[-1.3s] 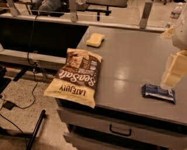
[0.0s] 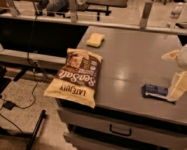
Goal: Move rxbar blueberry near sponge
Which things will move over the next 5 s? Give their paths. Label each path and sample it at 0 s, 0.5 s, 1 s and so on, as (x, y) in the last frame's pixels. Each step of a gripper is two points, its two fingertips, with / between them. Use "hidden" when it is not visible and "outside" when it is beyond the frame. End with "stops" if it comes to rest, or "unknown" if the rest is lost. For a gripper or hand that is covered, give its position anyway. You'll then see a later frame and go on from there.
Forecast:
dark blue RXBAR snack bar: (159, 93) (159, 93) (159, 93) (158, 93) (159, 92) (156, 75) (147, 60) (141, 54) (134, 48) (128, 43) (123, 38)
robot gripper with yellow fingers: (162, 57)/(170, 100) (162, 65)/(170, 107) (160, 77)/(166, 104) (159, 85)/(162, 98) (160, 84)/(162, 97) (157, 69)/(159, 80) (149, 54)/(149, 65) (143, 49)/(144, 59) (136, 43)/(136, 53) (131, 38)/(130, 47) (125, 33)/(125, 42)

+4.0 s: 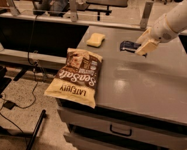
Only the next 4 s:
dark blue RXBAR snack bar: (134, 48) (128, 43) (123, 38) (119, 34) (115, 34) (113, 35) (112, 40) (112, 45) (112, 45)
robot gripper with yellow fingers: (136, 43)/(136, 53) (131, 38)/(130, 47) (125, 33)/(125, 42) (122, 29)/(120, 38) (119, 30)/(117, 38) (116, 31)/(115, 39) (118, 27)/(114, 43) (121, 22)/(115, 48) (124, 19)/(116, 48)

